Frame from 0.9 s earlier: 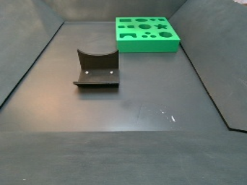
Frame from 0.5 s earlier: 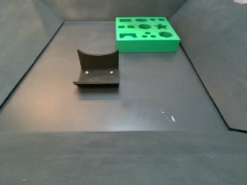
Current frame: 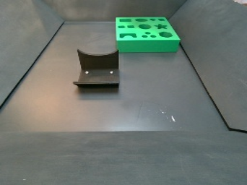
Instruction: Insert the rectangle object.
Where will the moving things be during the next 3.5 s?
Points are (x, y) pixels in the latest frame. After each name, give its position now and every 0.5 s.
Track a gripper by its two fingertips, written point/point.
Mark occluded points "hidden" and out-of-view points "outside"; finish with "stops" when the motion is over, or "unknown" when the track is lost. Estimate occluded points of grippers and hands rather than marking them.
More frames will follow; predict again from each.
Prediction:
blue rectangular block: hidden (136, 0) (137, 0) (137, 1) (134, 7) (130, 10) (126, 12) (123, 14)
robot gripper: outside outside outside outside (137, 3)/(132, 1) (132, 8)/(128, 5) (128, 13)/(125, 9) (126, 15)/(123, 12)

